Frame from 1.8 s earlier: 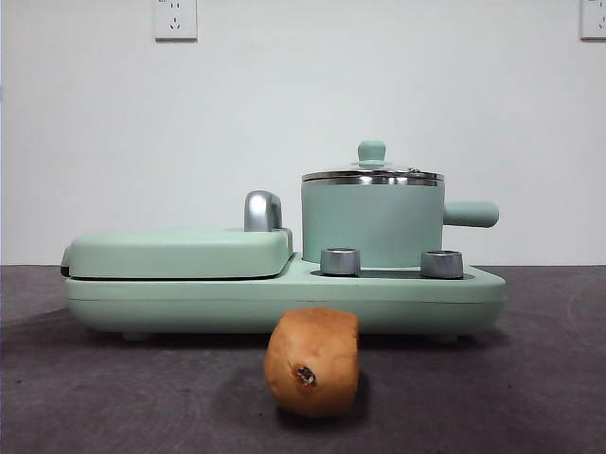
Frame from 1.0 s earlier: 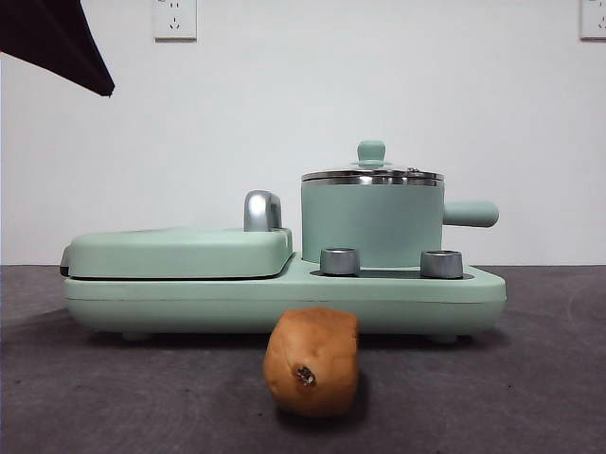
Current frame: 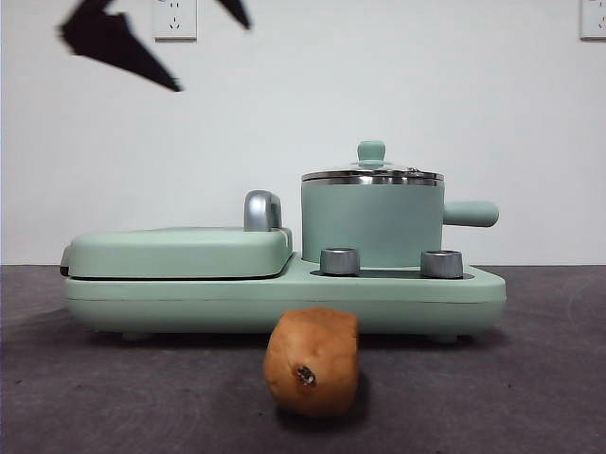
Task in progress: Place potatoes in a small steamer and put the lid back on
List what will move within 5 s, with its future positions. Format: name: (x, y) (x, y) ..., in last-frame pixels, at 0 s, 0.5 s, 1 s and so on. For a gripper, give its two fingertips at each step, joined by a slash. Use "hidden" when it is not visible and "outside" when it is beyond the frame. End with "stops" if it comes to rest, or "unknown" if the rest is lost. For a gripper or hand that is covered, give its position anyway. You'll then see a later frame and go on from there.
glass lid with green knob: (372, 167) (372, 167) (372, 167) (372, 167) (373, 167) (369, 160) (309, 94) (255, 88) (216, 43) (193, 7) (185, 6)
orange-brown potato: (312, 362) (312, 362) (312, 362) (312, 362) (312, 362) (312, 362) (312, 362) (312, 362) (312, 362) (320, 363) (329, 298)
left gripper: (181, 91)/(250, 28) (283, 126)/(352, 88) (324, 146)/(383, 124) (354, 159)/(401, 151) (362, 161)/(392, 158) (358, 152)/(384, 149) (295, 75)/(324, 73) (244, 66)/(273, 65) outside outside outside
right gripper: outside outside outside outside outside outside (443, 8)/(534, 82) (341, 126)/(452, 186) (282, 256)/(407, 293) (269, 344)/(379, 349) (285, 299)/(362, 286)

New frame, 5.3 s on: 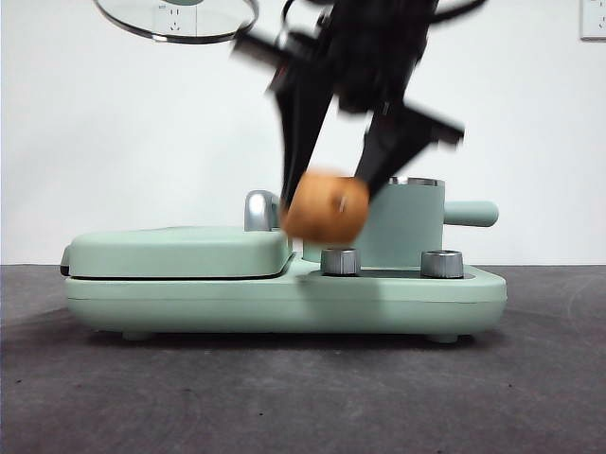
glass lid with green knob: (176, 8) (173, 8) (173, 8) (173, 8) (173, 8) (176, 9) (193, 12) (256, 33) (331, 79) (373, 129) (375, 152)
orange-brown potato: (325, 208) (373, 107) (378, 156) hidden hidden hidden hidden hidden hidden hidden hidden
left gripper: outside outside outside outside outside outside outside outside (316, 59)/(346, 55) (360, 116)/(389, 112) (363, 143)/(390, 139)
right gripper: (286, 210)/(358, 203) (347, 104)/(400, 103) (356, 161)/(400, 158) (354, 193)/(400, 195) (349, 150)/(402, 165) (414, 58)/(466, 75) (478, 0)/(529, 16) outside outside outside outside

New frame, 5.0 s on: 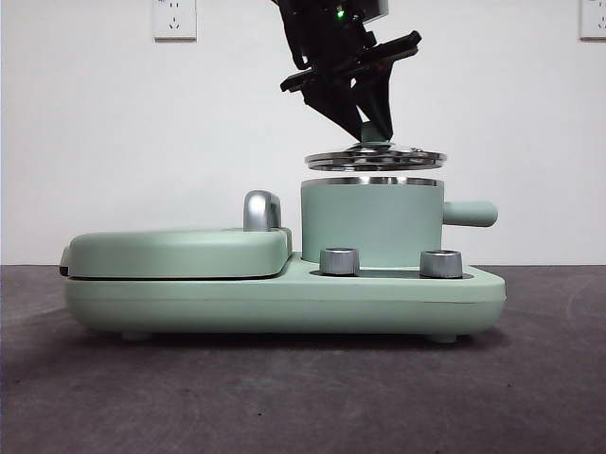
glass lid with green knob: (375, 152) (368, 155) (368, 159) (377, 164) (373, 167) stops
left gripper: (364, 143)/(390, 139) (356, 145)/(382, 142) (357, 152)/(383, 148) (364, 158)/(391, 154) (361, 161)/(388, 159) (362, 162)/(388, 159) (328, 160)/(381, 153) outside outside outside outside

